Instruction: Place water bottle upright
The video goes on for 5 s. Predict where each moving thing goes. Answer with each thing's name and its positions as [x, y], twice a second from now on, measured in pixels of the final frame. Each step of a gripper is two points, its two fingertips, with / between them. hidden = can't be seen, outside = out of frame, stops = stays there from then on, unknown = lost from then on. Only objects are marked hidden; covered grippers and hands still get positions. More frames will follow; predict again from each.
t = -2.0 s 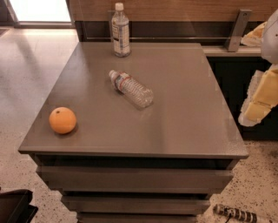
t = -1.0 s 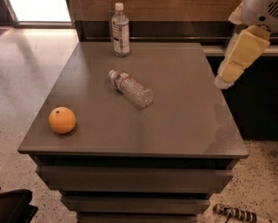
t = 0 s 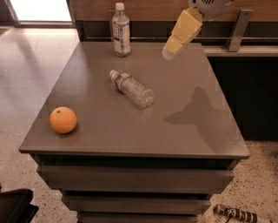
robot gripper with yellow fingers: [167, 57]/[203, 18] [145, 63]/[189, 28] [136, 68]/[181, 35] [131, 71]/[177, 41] [125, 77]/[173, 49] [118, 83]/[165, 59] [113, 88]/[159, 67] [111, 92]/[155, 72] [109, 96]/[152, 77] [116, 95]/[147, 79] [124, 94]/[142, 80]

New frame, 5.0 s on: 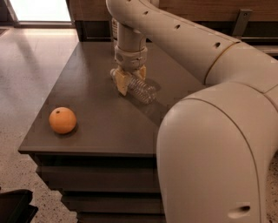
clear ribbed water bottle with red-striped label: [134, 86] [132, 86] [134, 82] [139, 76] [144, 68] [147, 61] [149, 55] [149, 57] [146, 59] [143, 59] [142, 60]
robot gripper with yellow fingers: [124, 94]/[142, 80] [123, 94]/[141, 80] [126, 90]/[143, 76] [129, 83]/[146, 70] [132, 74]/[147, 62] [136, 68]/[147, 57] [139, 63]/[148, 52] [138, 65]/[146, 53] [134, 66]/[143, 55] [132, 67]/[141, 55] [131, 68]/[140, 56]

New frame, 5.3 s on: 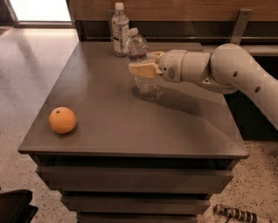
clear ribbed water bottle with red-striped label: [141, 61] [141, 63] [142, 64] [142, 65] [142, 65] [142, 65] [142, 65] [138, 60] [135, 52] [134, 46] [137, 48]
robot gripper with yellow fingers: [131, 69]/[140, 57] [131, 70]/[141, 59] [131, 71]/[142, 60] [132, 72]/[142, 61] [132, 72]/[142, 61] [132, 72]/[142, 61] [132, 72]/[142, 61] [128, 67]/[138, 56] [125, 60]/[135, 49] [124, 55]/[134, 43] [127, 57]/[138, 45]

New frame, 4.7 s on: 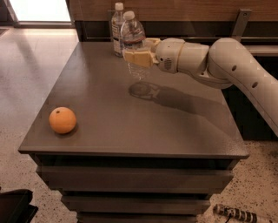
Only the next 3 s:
clear ribbed water bottle with red-striped label: [135, 46] [139, 49] [143, 52] [148, 58] [152, 64] stops
robot gripper with yellow fingers: [125, 55]/[135, 44] [128, 58]/[140, 46] [132, 61]/[144, 50] [136, 64]/[150, 55] [141, 69]/[155, 61] stops

